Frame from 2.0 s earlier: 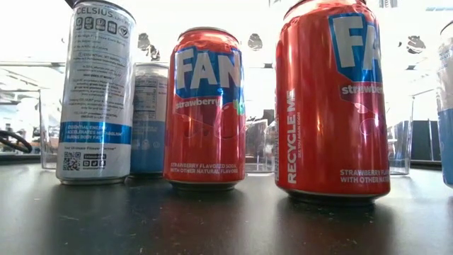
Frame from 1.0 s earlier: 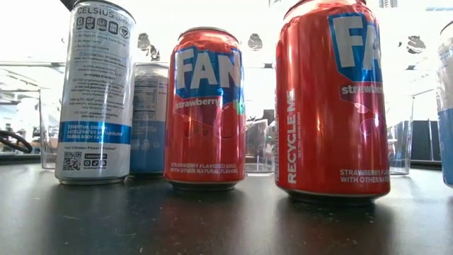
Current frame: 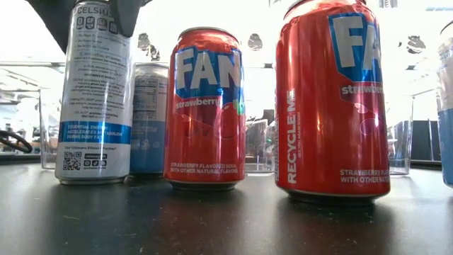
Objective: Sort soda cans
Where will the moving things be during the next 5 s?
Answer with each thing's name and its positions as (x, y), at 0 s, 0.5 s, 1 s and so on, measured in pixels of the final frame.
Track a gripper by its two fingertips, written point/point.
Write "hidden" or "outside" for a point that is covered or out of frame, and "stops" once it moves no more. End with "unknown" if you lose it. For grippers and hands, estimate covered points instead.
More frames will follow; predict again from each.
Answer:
white Celsius can: (96, 94) (102, 93) (104, 57) (101, 11) (158, 8) (206, 41) (237, 92) (252, 110) (250, 119) (250, 125) (249, 125)
robot's left gripper: (78, 67)/(127, 45) (83, 64)/(121, 46) (83, 26)/outside outside outside (190, 21)/(213, 3) (221, 71)/(246, 61) (237, 95)/(261, 87) (237, 104)/(261, 98) (237, 109)/(261, 104) (235, 108)/(259, 104)

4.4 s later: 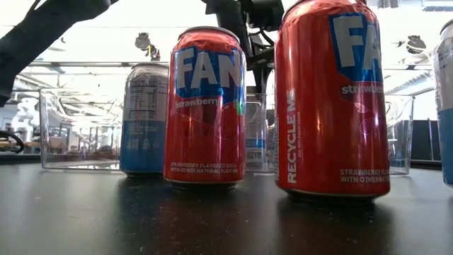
robot's left gripper: (237, 109)/(262, 104) (235, 108)/(259, 105) (236, 108)/(260, 104) (236, 107)/(260, 104) (235, 107)/(265, 101) (234, 100)/(266, 91) (223, 66)/(256, 52) (200, 21)/(236, 1) (157, 12)/outside (112, 52)/(172, 44) (135, 56)/(196, 41)
robot's right gripper: outside/(411, 1) outside/(411, 1) outside/(411, 1) outside/(411, 1) outside/(412, 1) outside/(412, 1) outside outside/(393, 1) (407, 2)/(400, 15) outside/(404, 15) outside/(407, 13)

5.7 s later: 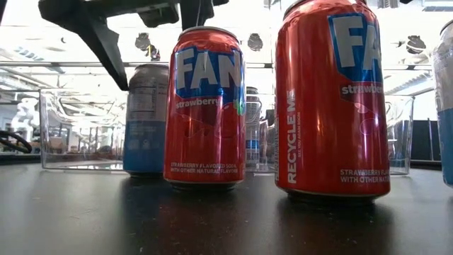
blue and white can: (150, 120) (160, 120) (199, 82) (238, 44) (280, 44) hidden hidden hidden hidden hidden hidden
robot's left gripper: (128, 96)/(192, 84) (140, 109)/(196, 102) (154, 93)/(207, 81) (202, 40)/(246, 18) (263, 34)/(291, 9) (286, 77)/(313, 57) (288, 105)/(315, 94) (303, 99)/(327, 92) (305, 93)/(328, 87) (303, 102)/(326, 98) (302, 107)/(324, 103)

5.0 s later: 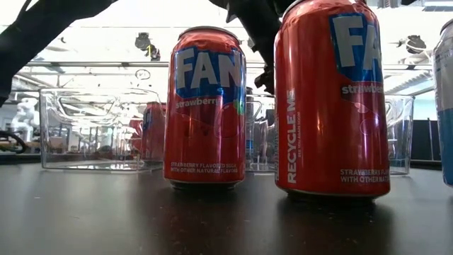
robot's right gripper: outside/(404, 14) (382, 27)/(388, 35) (381, 70)/(381, 80) (362, 78)/(359, 84) (356, 76)/(354, 81) (336, 114)/(337, 115) (333, 116)/(332, 118) (329, 123)/(327, 125) (327, 123)/(324, 126) stops

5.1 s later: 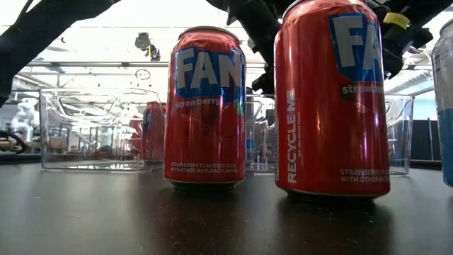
robot's left gripper: (299, 108)/(331, 98) (300, 105)/(330, 92) (292, 96)/(320, 84) (278, 47)/(303, 22) (189, 36)/(216, 24) (172, 35)/outside (122, 26)/outside (96, 39)/outside (100, 32)/outside (100, 32)/outside (102, 33)/outside
robot's right gripper: (329, 124)/(326, 127) (335, 120)/(331, 123) (339, 102)/(335, 106) (340, 88)/(339, 97) (351, 64)/(349, 78) outside/(336, 0) outside outside (319, 18)/(324, 26) (313, 49)/(322, 59) (341, 48)/(363, 71)

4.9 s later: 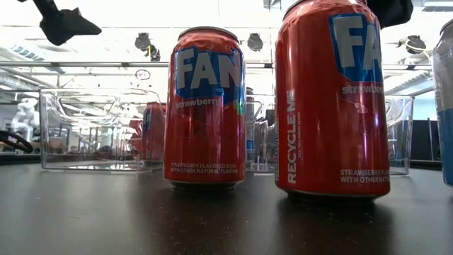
blue and white can: (448, 105) (448, 105) (448, 105) (448, 105) (448, 105) (448, 105) (420, 78) (385, 43) hidden hidden hidden
robot's left gripper: (101, 32)/outside (104, 32)/outside (104, 32)/outside (104, 31)/outside (104, 31)/outside (105, 31)/outside (104, 31)/outside (102, 30)/outside (108, 30)/outside (114, 30)/outside (114, 31)/outside
robot's right gripper: (328, 57)/(349, 74) (385, 19)/(399, 62) (442, 10)/(441, 56) outside/(452, 69) outside outside outside (390, 2)/(403, 28) (343, 56)/(357, 63) (330, 97)/(340, 98) (331, 129)/(341, 129)

